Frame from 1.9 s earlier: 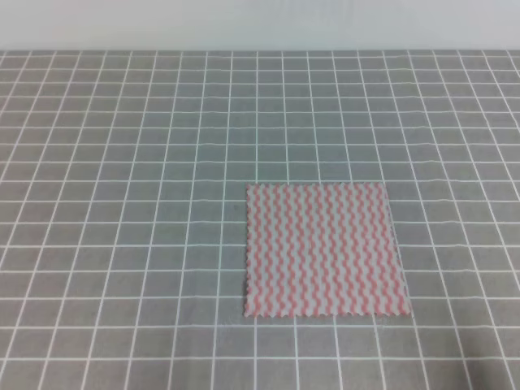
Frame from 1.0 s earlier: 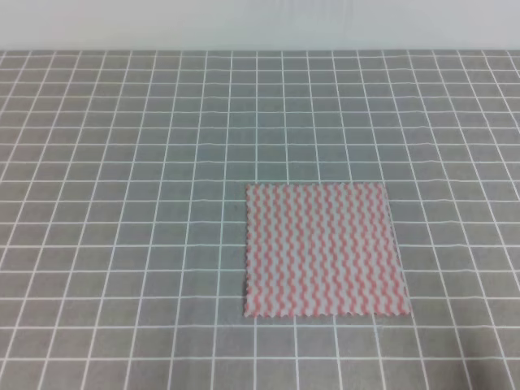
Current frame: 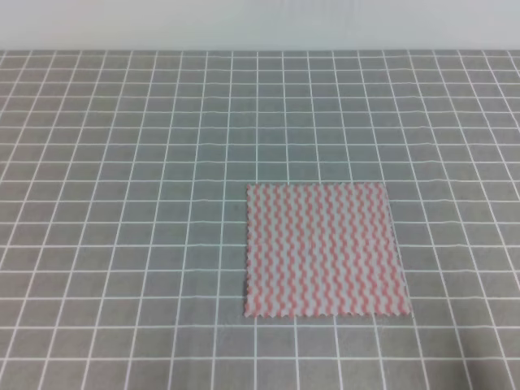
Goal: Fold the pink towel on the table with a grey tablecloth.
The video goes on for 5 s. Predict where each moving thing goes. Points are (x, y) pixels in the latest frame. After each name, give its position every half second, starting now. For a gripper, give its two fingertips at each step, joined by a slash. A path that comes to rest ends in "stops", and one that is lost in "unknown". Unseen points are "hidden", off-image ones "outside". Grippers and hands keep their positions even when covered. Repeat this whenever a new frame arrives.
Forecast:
left gripper: outside outside outside outside (14, 289)/(4, 271) (90, 267)/(88, 230) (190, 280)/(186, 255) (235, 283)/(220, 256) (259, 280)/(238, 247) (263, 276)/(242, 239) (264, 275)/(243, 238)
right gripper: outside outside outside outside outside (482, 251)/(485, 236) (421, 284)/(416, 269) (410, 285)/(405, 271) (405, 300)/(392, 280) (398, 310)/(382, 287) (395, 309)/(377, 287)

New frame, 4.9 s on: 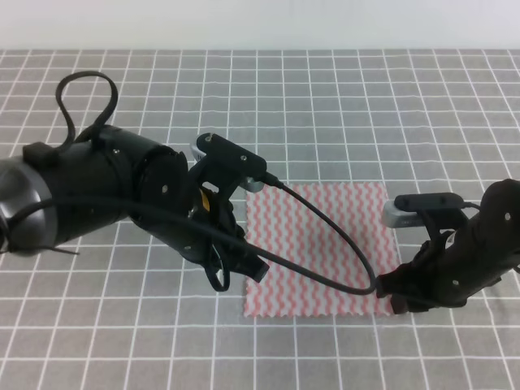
pink zigzag towel: (323, 250) (323, 250) (318, 248) (310, 240) (308, 237) (308, 235) (307, 234) (308, 231) (311, 226) (315, 222) (317, 220)
left gripper: (264, 275)/(243, 238) (264, 275)/(243, 238) (251, 284)/(236, 243) (231, 303)/(234, 262) (241, 315)/(249, 278) (257, 325)/(268, 294) (270, 335)/(284, 307) (270, 320)/(278, 295) (271, 294)/(273, 275) (270, 277)/(270, 258) (272, 267)/(272, 248)
right gripper: (394, 310)/(378, 288) (397, 307)/(376, 287) (388, 280)/(366, 258) (379, 248)/(360, 226) (376, 234)/(357, 214) (374, 225)/(356, 207) (372, 218)/(354, 202) (374, 218)/(355, 202) (375, 219)/(357, 203) (377, 222)/(358, 207) (381, 224)/(361, 210)

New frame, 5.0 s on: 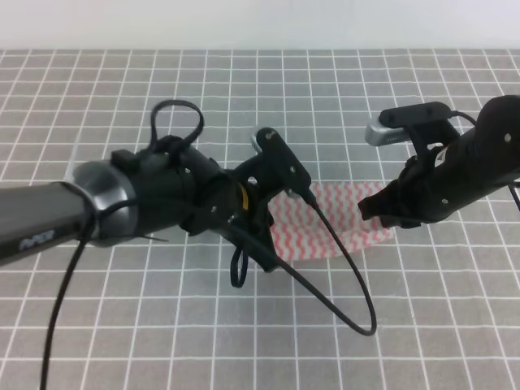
left gripper: (272, 267)/(272, 248) (275, 268)/(275, 251) (269, 256)/(269, 241) (279, 243)/(276, 231) (282, 242)/(279, 229) (284, 241)/(280, 227) (285, 237)/(281, 225) (285, 236)/(281, 223) (285, 234)/(281, 222) stops
right gripper: (381, 224)/(361, 210) (379, 228)/(357, 214) (377, 222)/(355, 209) (379, 218)/(357, 206) (379, 212)/(358, 201) (375, 210)/(355, 200) (373, 206)/(353, 195) (373, 203)/(355, 193) (374, 200)/(357, 190) stops

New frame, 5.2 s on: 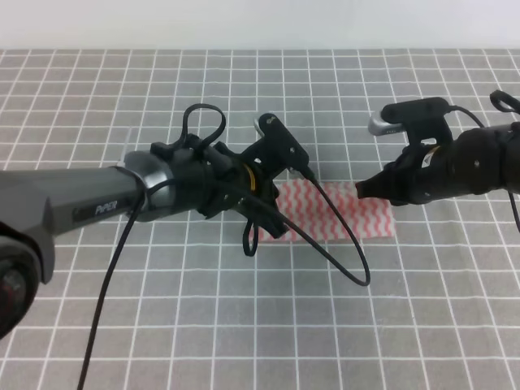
left gripper: (283, 233)/(279, 219) (273, 225)/(268, 192) (258, 216)/(258, 187) (279, 210)/(272, 185) (301, 204)/(287, 183) (291, 213)/(280, 198) (273, 189)/(262, 174) (300, 210)/(282, 187) (306, 239)/(292, 218) (310, 218)/(295, 197) (304, 222)/(290, 203)
right gripper: (374, 198)/(357, 188) (371, 194)/(362, 184) (368, 182)/(365, 171) (355, 202)/(351, 191) (342, 221)/(338, 211) (340, 226)/(335, 214) (340, 226)/(335, 214) (346, 215)/(341, 204) (374, 211)/(359, 194) (378, 224)/(360, 204) (376, 227)/(357, 206)

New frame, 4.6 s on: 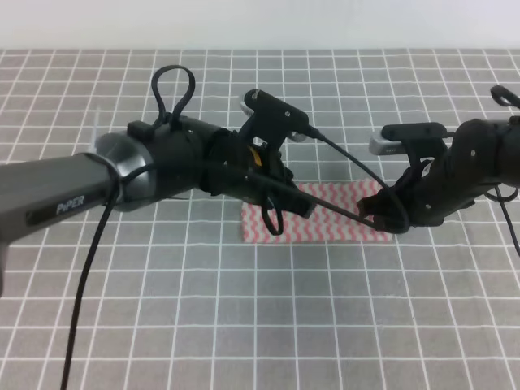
pink zigzag towel: (315, 211) (314, 212) (313, 212) (311, 212) (307, 211) (296, 211) (284, 210) (280, 210) (278, 211) stops
left gripper: (311, 211)/(296, 190) (302, 224)/(289, 206) (297, 227)/(284, 210) (298, 213)/(284, 195) (295, 192)/(280, 172) (279, 141)/(260, 115) (276, 132)/(256, 104) stops
right gripper: (377, 227)/(359, 206) (375, 227)/(357, 206) (373, 223)/(355, 202) (369, 211)/(352, 192) (362, 200)/(347, 182) (337, 191)/(331, 171) (300, 193)/(297, 173) (271, 206)/(268, 185) (259, 210)/(256, 189) (251, 215)/(250, 193) (246, 225)/(247, 201)

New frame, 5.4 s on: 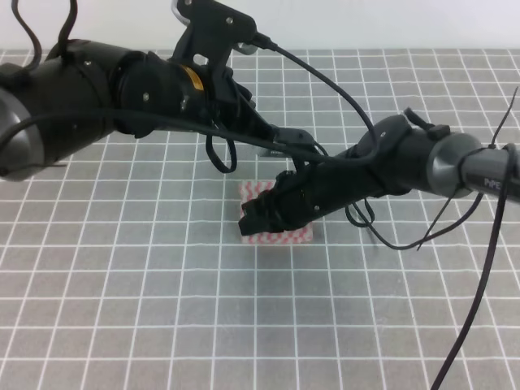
left gripper: (275, 135)/(254, 106) (276, 135)/(256, 106) (277, 174)/(258, 143) (285, 206)/(267, 181) (282, 213)/(265, 186) (266, 196)/(249, 161) (191, 197)/(179, 144) (80, 313)/(83, 227) outside outside outside
right gripper: (242, 232)/(244, 208) (283, 195)/(284, 177) (297, 218)/(298, 194) (299, 199)/(298, 179) (305, 195)/(302, 178) (323, 148)/(322, 131) (413, 120)/(412, 86) (509, 179)/(491, 127) outside outside outside

